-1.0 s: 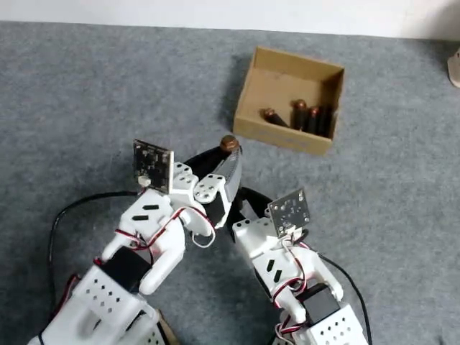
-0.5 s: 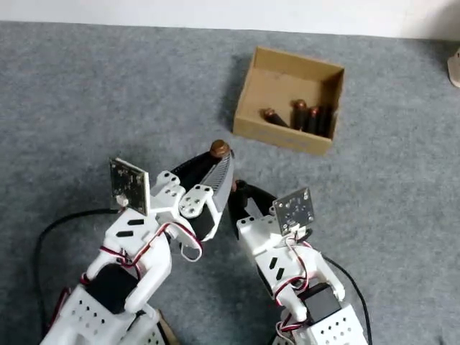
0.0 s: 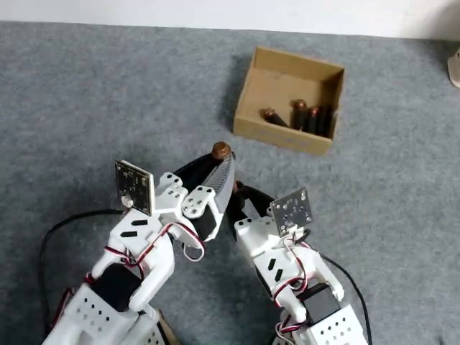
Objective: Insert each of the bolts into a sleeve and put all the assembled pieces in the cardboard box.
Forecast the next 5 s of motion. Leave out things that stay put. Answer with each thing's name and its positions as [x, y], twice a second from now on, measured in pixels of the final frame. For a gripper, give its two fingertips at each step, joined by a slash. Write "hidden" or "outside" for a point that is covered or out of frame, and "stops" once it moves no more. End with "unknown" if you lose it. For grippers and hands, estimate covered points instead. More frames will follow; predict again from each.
copper-headed bolt: [221, 157] [221, 161] [221, 155] [221, 157] [214, 154] [216, 157] [217, 164] [236, 180] hidden [264, 183] [268, 168]
black sleeve: [236, 193] [236, 194] [234, 196] [234, 197] [230, 195] [231, 196] [231, 196] [235, 196] [240, 196] [262, 190] [267, 175]
left gripper: [218, 153]/[233, 154] [218, 157]/[234, 157] [218, 152]/[234, 152] [218, 152]/[234, 152] [211, 149]/[226, 149] [212, 152]/[228, 152] [213, 160]/[229, 160] [229, 179]/[252, 183] [218, 169]/[244, 174] [201, 172]/[239, 178] [171, 175]/[196, 186]
right gripper: [229, 190]/[242, 186] [229, 190]/[242, 187] [226, 192]/[239, 188] [226, 193]/[239, 188] [224, 192]/[236, 188] [224, 193]/[236, 188] [224, 193]/[236, 189] [229, 191]/[243, 187] [234, 190]/[247, 186] [253, 183]/[270, 183] [258, 171]/[275, 170]

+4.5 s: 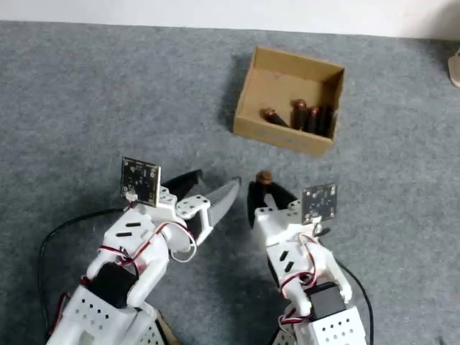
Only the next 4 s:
copper-headed bolt: [264, 183] [268, 168] [273, 154] hidden hidden hidden hidden [282, 117] [284, 118]
black sleeve: [262, 190] [267, 175] [272, 160] hidden hidden hidden hidden [279, 113] [280, 114]
left gripper: [201, 172]/[239, 178] [171, 175]/[196, 186] [141, 178]/[152, 195] [111, 193]/[118, 194] [122, 219]/[129, 221] [129, 231]/[137, 234] stops
right gripper: [253, 183]/[270, 183] [258, 171]/[275, 170] [262, 159]/[279, 156] [274, 119]/[289, 117] [278, 101]/[293, 99] [282, 109]/[297, 109] [284, 120]/[307, 117] [292, 148]/[317, 145] [295, 194]/[319, 192]

